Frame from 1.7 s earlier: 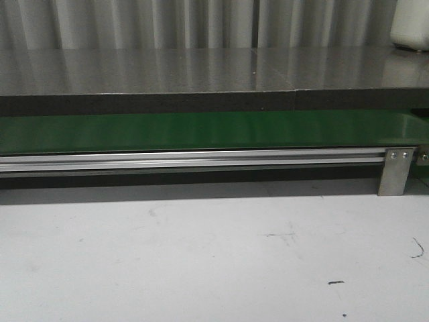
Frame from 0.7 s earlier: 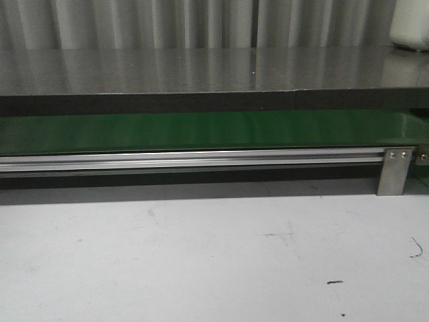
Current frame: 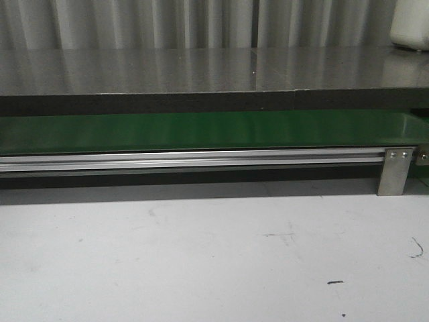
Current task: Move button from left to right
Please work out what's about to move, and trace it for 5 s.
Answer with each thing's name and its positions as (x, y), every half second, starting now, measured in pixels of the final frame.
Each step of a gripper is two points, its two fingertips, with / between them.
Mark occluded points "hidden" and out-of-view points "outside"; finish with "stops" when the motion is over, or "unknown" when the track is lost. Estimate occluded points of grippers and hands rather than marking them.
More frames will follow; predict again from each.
black push button with orange cap: hidden (3, 119) (21, 123) (40, 126) (70, 126) (100, 125) (131, 124) (161, 124) (192, 123) (221, 122) (251, 121)

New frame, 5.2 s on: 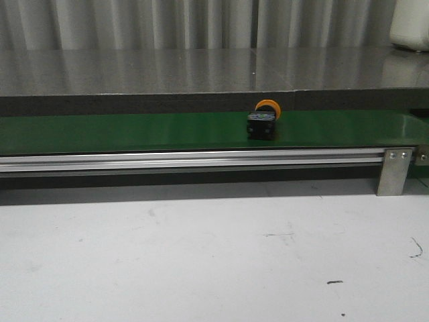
black push button with orange cap: (263, 121) (293, 120) (322, 119) (351, 117) (367, 116) (385, 84) hidden hidden hidden hidden hidden
black robot gripper: outside outside outside (373, 75)/(414, 80) (351, 113)/(392, 115) (369, 90)/(397, 90) outside outside outside outside outside

